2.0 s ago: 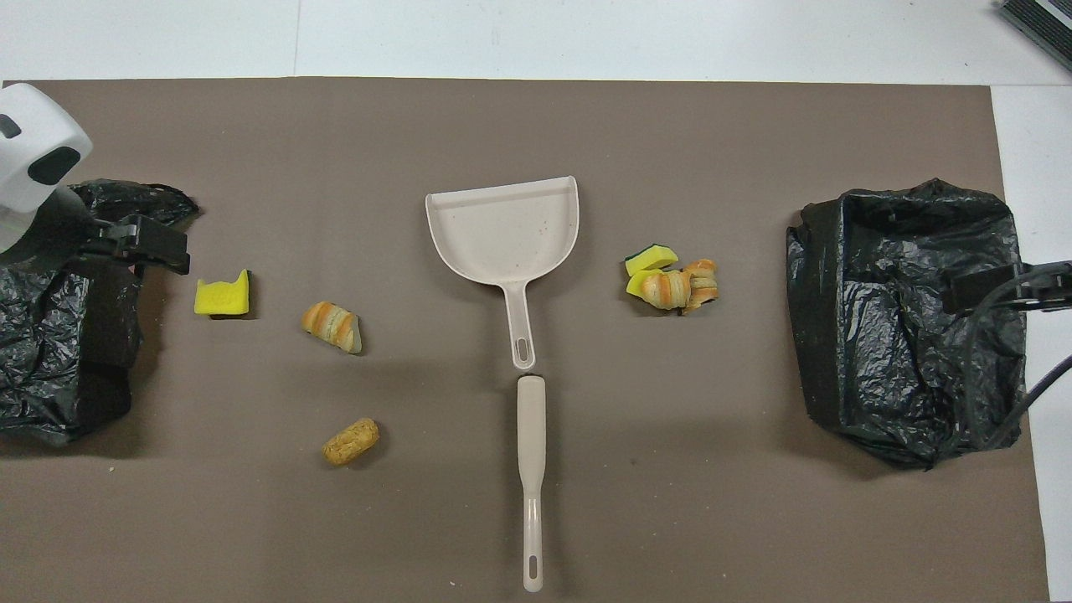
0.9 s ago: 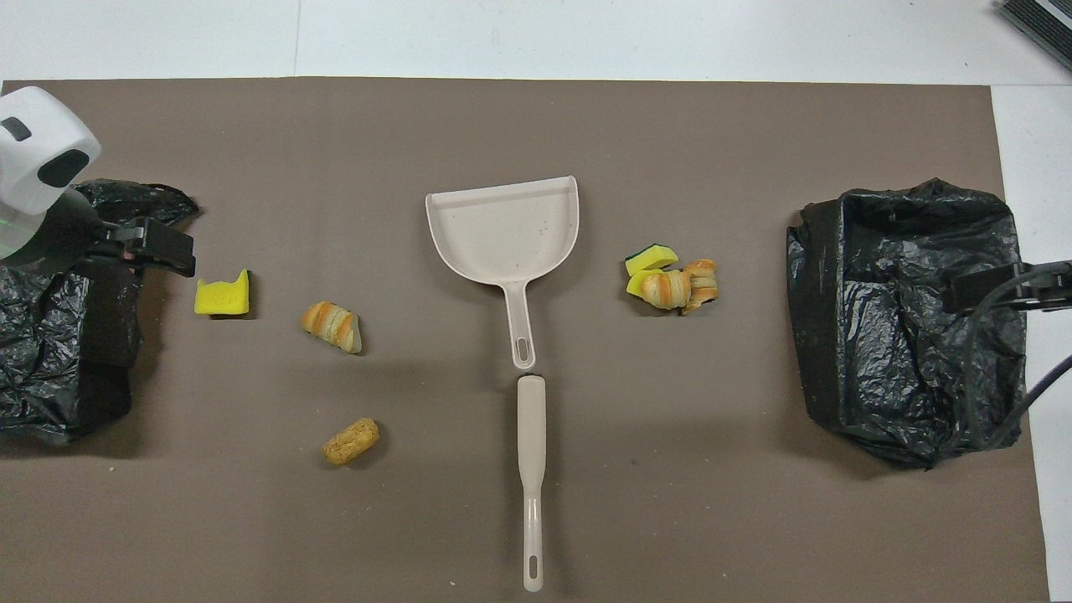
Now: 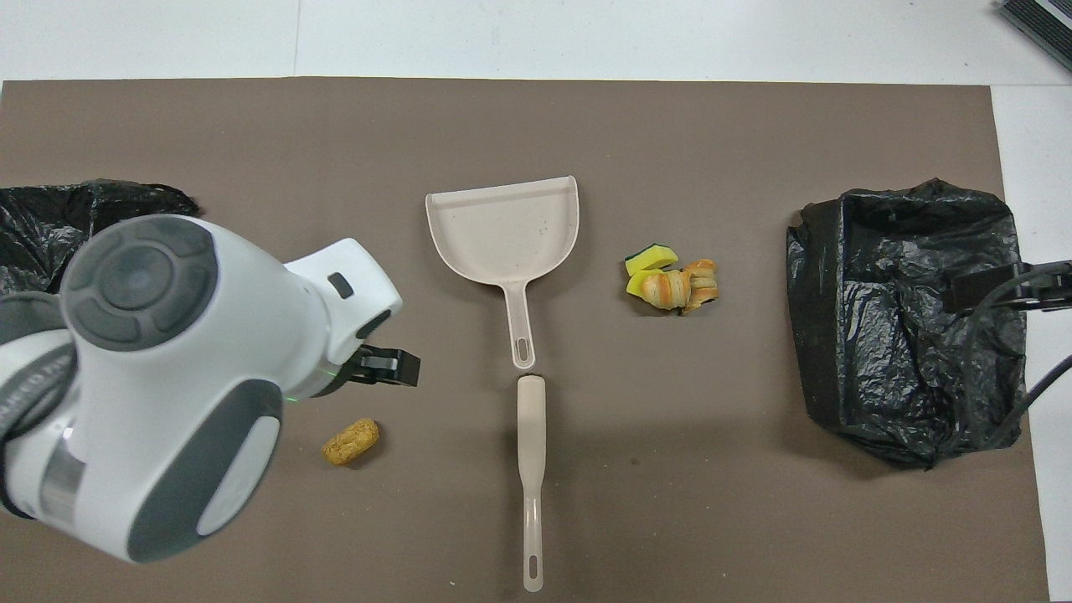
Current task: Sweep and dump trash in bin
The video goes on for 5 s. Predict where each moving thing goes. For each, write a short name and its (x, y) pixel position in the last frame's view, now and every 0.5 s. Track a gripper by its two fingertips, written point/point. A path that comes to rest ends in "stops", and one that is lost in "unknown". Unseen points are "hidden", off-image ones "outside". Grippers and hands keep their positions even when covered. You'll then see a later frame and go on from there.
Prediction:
beige hand brush: (531, 479) (531, 479) (531, 479) (531, 479) (531, 479) (531, 479) (522, 482) (452, 455) (362, 431) (344, 430) (334, 432)
robot's left gripper: (397, 373)/(316, 364) (514, 457)/(442, 444) (558, 524)/(495, 507) (557, 524)/(497, 507) (558, 523)/(497, 508) (554, 522)/(504, 510) (523, 524)/(506, 520) (463, 507)/(444, 506) (381, 468)/(361, 473) (372, 474)/(357, 488) (383, 463)/(373, 479)
robot's right gripper: (1041, 299)/(949, 300) (1040, 299)/(949, 300) (1022, 297)/(931, 302) (1011, 303)/(920, 309) (1007, 302)/(917, 308) (1003, 302)/(912, 308) (1002, 303)/(912, 310) (951, 294)/(863, 302) (738, 276)/(661, 275) (592, 302)/(524, 306) (558, 311)/(495, 315)

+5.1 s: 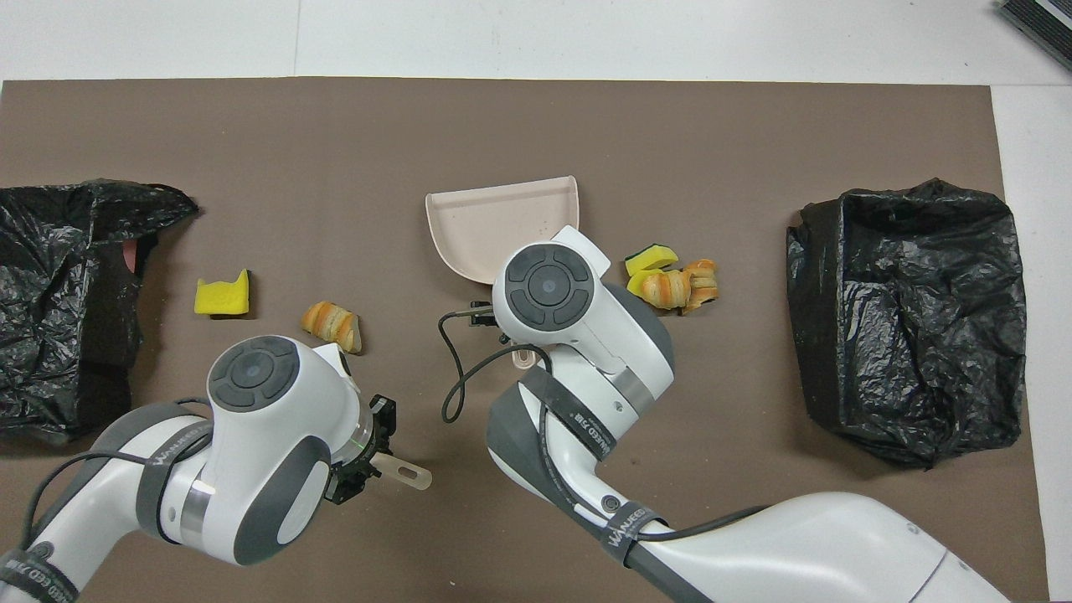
beige dustpan: (506, 248) (506, 248) (499, 243) (498, 299) (496, 346) (482, 355) stops
beige hand brush: (332, 432) (282, 358) (239, 324) (186, 341) (186, 378) (207, 399) (274, 399) (359, 407) (396, 437) (330, 473) (297, 501)
yellow sponge piece: (223, 295) hidden (223, 295) (223, 295) (235, 294) (259, 292) (294, 276) stops
striped croissant piece: (333, 327) (333, 327) (333, 327) (333, 327) (333, 327) (334, 327) (344, 327) (415, 334) (438, 348) (412, 343) (412, 343)
robot's left gripper: (384, 449)/(375, 466) (347, 364)/(342, 381) (298, 348)/(288, 364) (232, 376)/(216, 388) (201, 426)/(183, 431) (209, 443)/(191, 443) (272, 442)/(254, 439) (361, 449)/(345, 444) (406, 480)/(387, 479) (362, 508)/(343, 518) (336, 529)/(320, 543)
robot's right gripper: (557, 313)/(494, 317) (537, 324)/(500, 329) (536, 319)/(516, 326) (595, 335)/(582, 356) (603, 359)/(599, 381) (575, 363)/(571, 384) stops

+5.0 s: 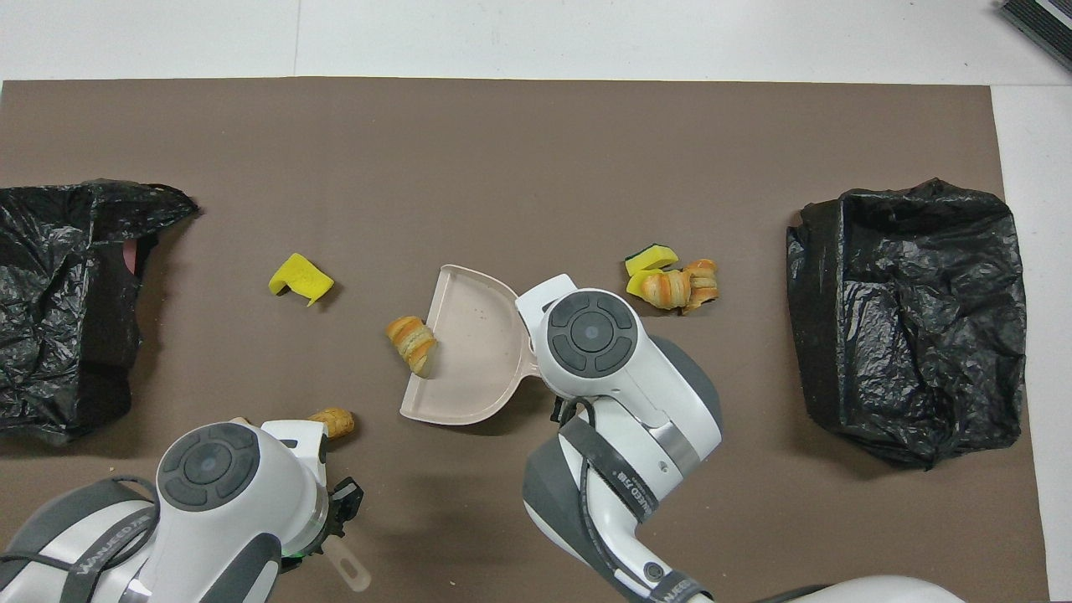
beige hand brush: (297, 502) (328, 448) (327, 352) (280, 316) (222, 324) (273, 360) (368, 394) (405, 401) (352, 356) (330, 336) (388, 360)
yellow sponge piece: (301, 278) (301, 278) (301, 278) (301, 278) (301, 278) (325, 275) (403, 275) (409, 275) (409, 275) (420, 282) (456, 305)
striped croissant piece: (412, 343) (412, 343) (412, 343) (412, 342) (412, 342) (409, 340) (444, 342) (493, 353) stops
brown nugget: (328, 425) (343, 411) (360, 353) (359, 352) (358, 352) (358, 352) (421, 366) (469, 384) (467, 382) stops
robot's left gripper: (335, 530)/(319, 544) (373, 467)/(360, 482) (385, 370)/(373, 384) (319, 346)/(305, 358) (244, 363)/(227, 369) (280, 404)/(263, 404) (370, 438)/(353, 434) (417, 456)/(400, 450) (337, 396)/(320, 390) (320, 379)/(305, 374) (392, 409)/(377, 401)

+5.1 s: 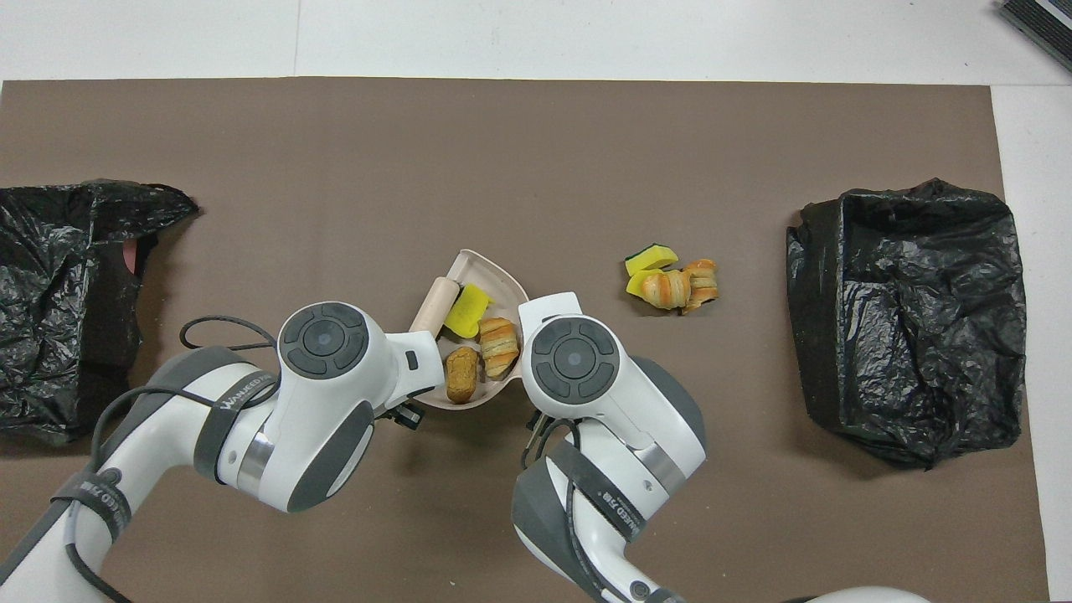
beige dustpan: (477, 340) (477, 338) (559, 301) (754, 269) (932, 300) (989, 325) (1000, 332) (1017, 335) (992, 330) (792, 262) (613, 232)
beige hand brush: (404, 367) (329, 317) (324, 330) (390, 390) (443, 456) (453, 478) stops
yellow sponge piece: (466, 312) (451, 293) (524, 257) (705, 230) (872, 271) (899, 299) (871, 305) stops
striped croissant piece: (499, 347) (498, 343) (579, 309) (765, 282) (941, 312) (964, 329) (925, 328) (908, 330) stops
brown nugget: (462, 375) (462, 374) (541, 343) (723, 315) (897, 348) (919, 375) (879, 383) (873, 370) stops
robot's left gripper: (391, 408)/(376, 400) (326, 363)/(309, 358) (328, 367)/(309, 369) (404, 420)/(386, 422) (474, 508)/(457, 511) (475, 514)/(449, 521) (459, 445)/(399, 470) (376, 352)/(313, 372) (251, 296)/(181, 305) (157, 289)/(84, 300) (132, 280)/(48, 281)
robot's right gripper: (566, 378)/(556, 396) (567, 376)/(556, 394) (633, 348)/(622, 369) (878, 313)/(865, 336) outside outside outside outside outside (912, 335)/(891, 357) (637, 323)/(613, 327)

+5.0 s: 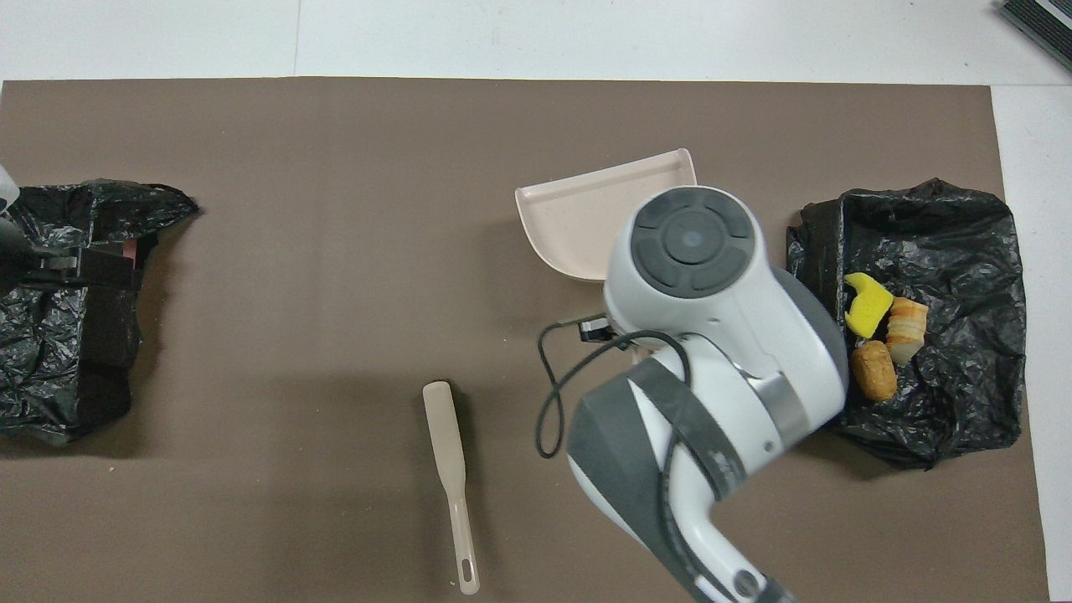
beige dustpan: (616, 233) (491, 218) (471, 224) (471, 224) (471, 224) (471, 224) (471, 224) (471, 224) (467, 217) (445, 194) (409, 183)
beige hand brush: (452, 482) (452, 482) (452, 482) (452, 482) (452, 482) (452, 482) (453, 482) (454, 479) (505, 468) (608, 419) (735, 337)
robot's left gripper: (132, 280)/(48, 281) (131, 292)/(42, 290) (128, 293)/(39, 292) (159, 303)/(71, 297) (270, 276)/(188, 272) (400, 268)/(329, 267) (475, 277)/(412, 278) (502, 296)/(442, 298) (483, 298)/(461, 299) (442, 270)/(422, 267) (368, 271)/(348, 261)
robot's right gripper: (642, 324)/(617, 328) (501, 300)/(480, 300) (484, 302)/(461, 303) (492, 348)/(422, 356) (504, 463)/(435, 484) (499, 496)/(437, 521) (492, 517)/(435, 545) (478, 521)/(458, 531) (512, 508)/(495, 516) (644, 478)/(625, 487) (756, 363)/(736, 367)

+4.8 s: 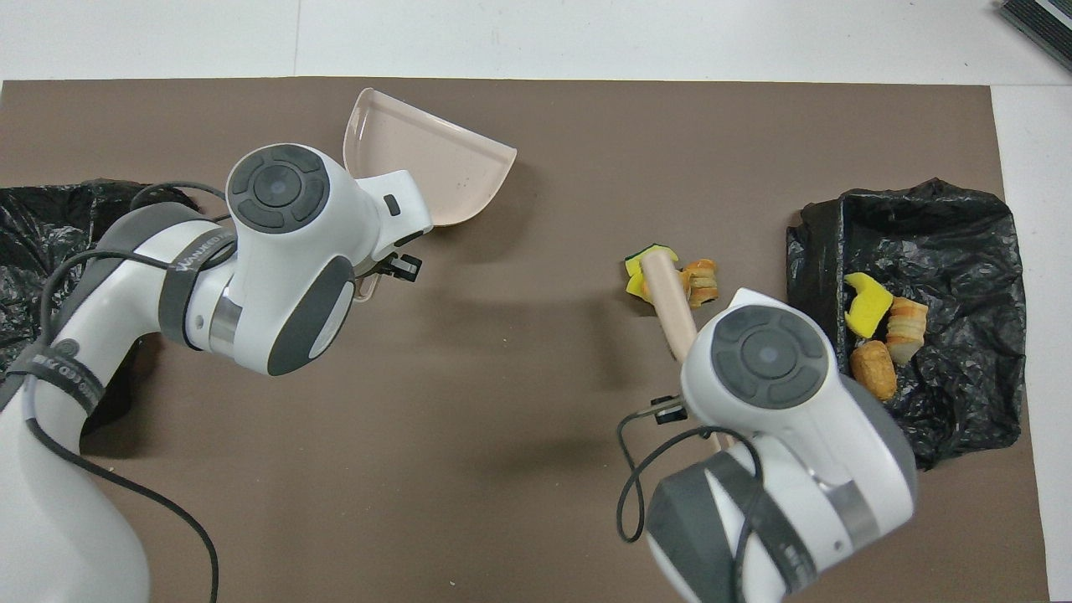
beige dustpan: (417, 174) (406, 217) (433, 278) (474, 321) (493, 330) (499, 332) (492, 329) (488, 325) (478, 310) (467, 295) (440, 273)
beige hand brush: (692, 358) (758, 322) (720, 331) (654, 340) (594, 344) (582, 336) (597, 345) (556, 418) (520, 474) (487, 501) (478, 505)
yellow and green sponge piece: (650, 260) (650, 260) (638, 261) (600, 260) (562, 248) (545, 232) (555, 237) (539, 292) (519, 349) (502, 348) (472, 327)
striped croissant piece with yellow scrap: (660, 288) (660, 288) (646, 292) (590, 308) (523, 326) (489, 335) (484, 334) (481, 332) (467, 317) (454, 304) (427, 282)
striped croissant piece: (700, 283) (700, 283) (685, 286) (625, 296) (554, 304) (516, 306) (513, 304) (508, 300) (494, 285) (481, 269) (456, 246)
robot's left gripper: (388, 265)/(368, 258) (330, 281)/(315, 265) (334, 314)/(328, 294) (388, 359)/(383, 338) (403, 369)/(398, 348) (412, 369)/(407, 349) (409, 368)/(404, 348) (406, 366)/(401, 346) (392, 352)/(386, 333) (385, 344)/(377, 325) (362, 317)/(355, 298)
robot's right gripper: (715, 400)/(695, 405) (780, 346)/(760, 350) (737, 361)/(719, 363) (665, 378)/(648, 378) (564, 399)/(547, 399) (588, 386)/(570, 389) (634, 366)/(616, 371) (577, 455)/(559, 459) (533, 535)/(514, 537) (499, 566)/(478, 566) (474, 583)/(451, 582)

